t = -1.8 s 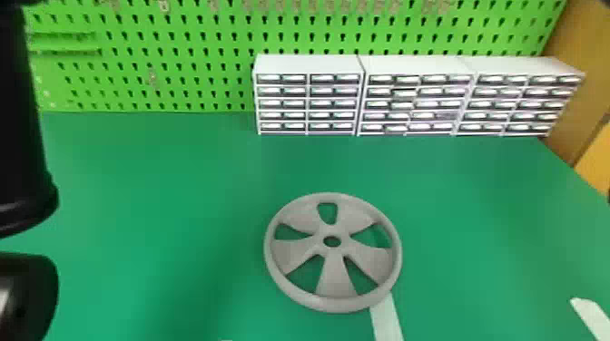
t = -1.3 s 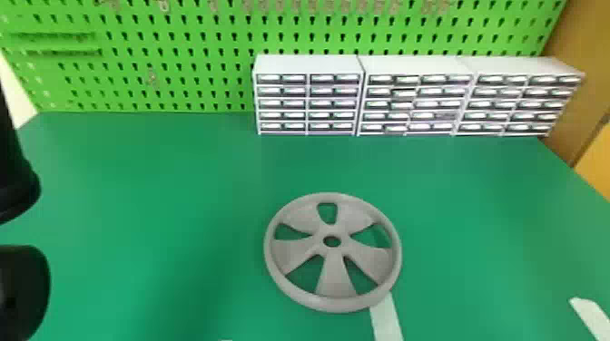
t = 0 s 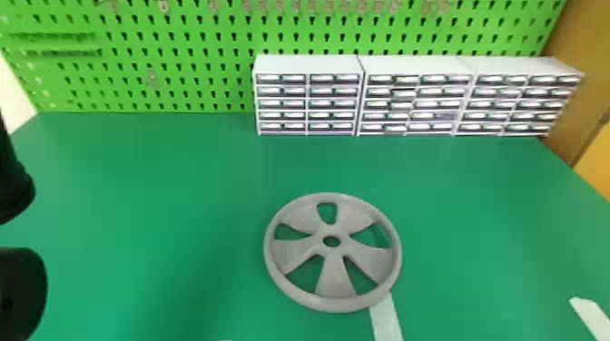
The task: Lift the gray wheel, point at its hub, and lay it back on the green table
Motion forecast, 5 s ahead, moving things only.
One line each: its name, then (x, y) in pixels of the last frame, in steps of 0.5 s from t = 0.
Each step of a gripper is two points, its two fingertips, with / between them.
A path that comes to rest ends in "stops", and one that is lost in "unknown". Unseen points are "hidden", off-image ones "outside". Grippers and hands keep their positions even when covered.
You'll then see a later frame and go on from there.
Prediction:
robot's left gripper: outside outside outside outside outside outside (77, 15)/(155, 19) (109, 94)/(177, 95) (127, 143)/(188, 141) (139, 172)/(198, 170) (154, 172)/(212, 171)
robot's right gripper: outside outside outside outside outside outside (464, 20)/(532, 13) (446, 94)/(504, 91) (453, 140)/(510, 140) (447, 177)/(500, 180) (447, 183)/(500, 186)

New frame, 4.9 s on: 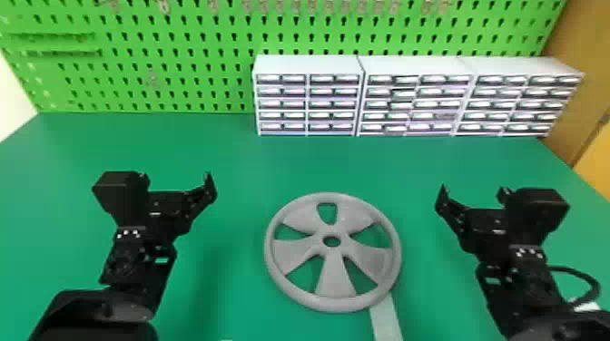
robot's left gripper: (152, 174)/(210, 173) (155, 167)/(213, 166) (155, 166)/(213, 166) (155, 166)/(213, 165) (156, 165)/(214, 165) (156, 165)/(214, 165) (154, 162)/(212, 161) (153, 158)/(211, 159) (155, 158)/(213, 159) (157, 156)/(215, 157) (159, 154)/(216, 154)
robot's right gripper: (447, 183)/(500, 186) (447, 177)/(501, 179) (449, 177)/(503, 180) (449, 177)/(503, 180) (450, 177)/(503, 180) (449, 177)/(503, 180) (450, 173)/(504, 176) (448, 168)/(501, 170) (451, 166)/(505, 167) stops

